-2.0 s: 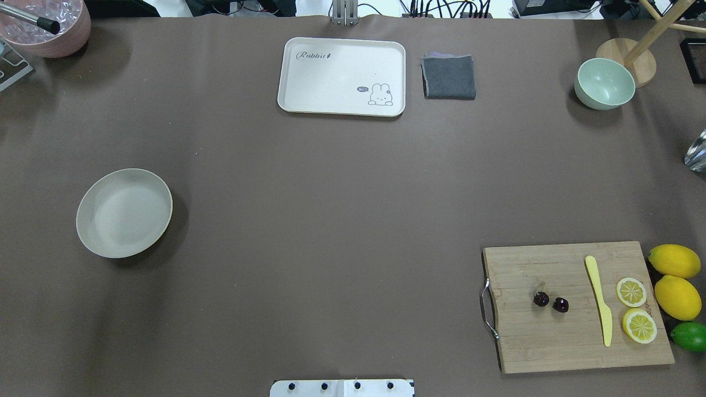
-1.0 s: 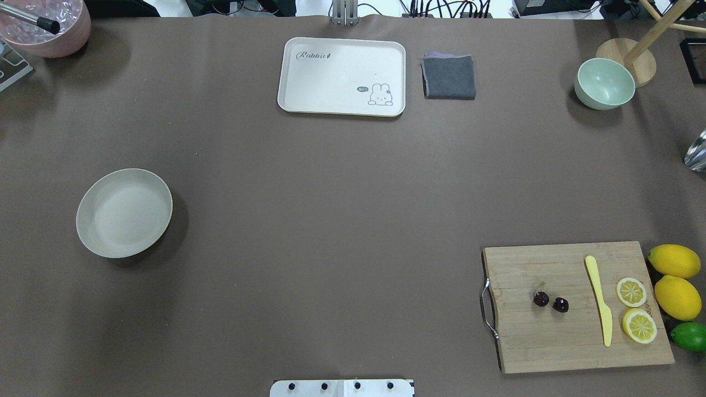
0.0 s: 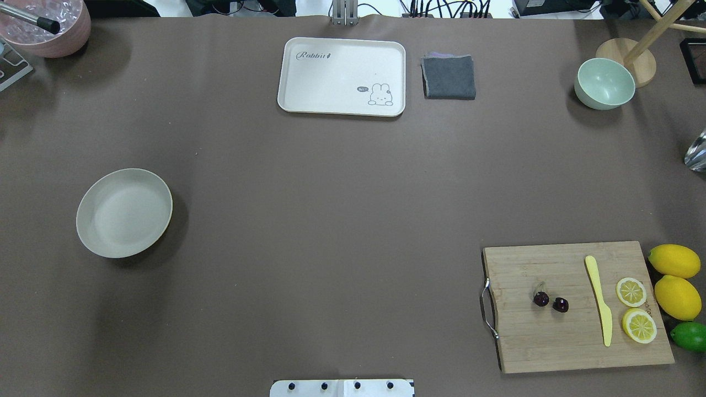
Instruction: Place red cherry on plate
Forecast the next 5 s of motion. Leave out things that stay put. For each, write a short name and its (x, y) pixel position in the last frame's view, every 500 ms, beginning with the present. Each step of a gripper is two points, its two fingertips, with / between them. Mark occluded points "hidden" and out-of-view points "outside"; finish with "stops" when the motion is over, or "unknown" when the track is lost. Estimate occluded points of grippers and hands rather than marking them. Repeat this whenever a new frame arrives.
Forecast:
round cream plate: (125, 213) (125, 213) (125, 213) (125, 213) (125, 213) (126, 215) (126, 219) (137, 214) (208, 215) (300, 216) (320, 223)
robot's left gripper: outside outside outside (48, 195)/(75, 203) (74, 202)/(94, 207) (83, 206)/(91, 208) (86, 207)/(87, 207) (95, 203)/(95, 203) (168, 207)/(169, 207) (258, 210)/(259, 210) (291, 225)/(293, 225)
robot's right gripper: outside outside outside (672, 191)/outside (666, 193)/outside stops

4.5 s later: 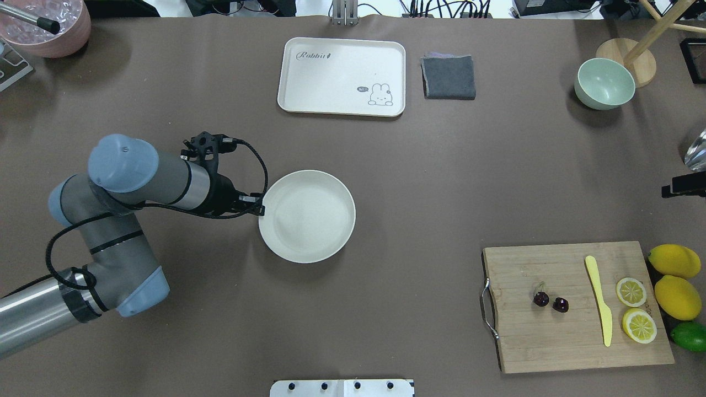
round cream plate: (307, 216) (321, 223) (336, 231) stops
robot's left gripper: (262, 212)/(263, 212) (291, 225)/(293, 225) (258, 207)/(292, 207) (149, 148)/(193, 153) (7, 100)/(49, 115) outside outside stops
robot's right gripper: (665, 193)/outside (664, 193)/(705, 199) (630, 204)/(671, 212) (578, 237)/(620, 247) (541, 279)/(585, 289) (535, 296)/(579, 304) (534, 299)/(578, 306) (530, 299)/(572, 306) (531, 298)/(572, 304) (534, 297)/(565, 302) (536, 293)/(559, 297)

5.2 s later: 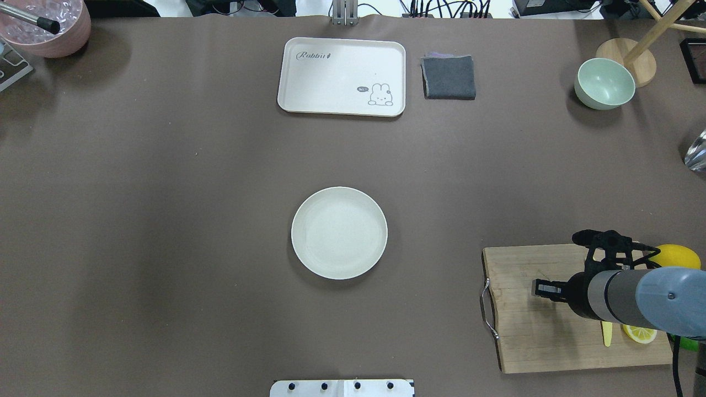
robot's right gripper: (537, 290)/(558, 294) (534, 288)/(554, 292) (471, 275)/(492, 280) (386, 249)/(406, 257) (348, 227)/(375, 240) (344, 213)/(384, 233) (408, 186)/(455, 200) (539, 141)/(592, 141) (701, 138)/outside outside outside

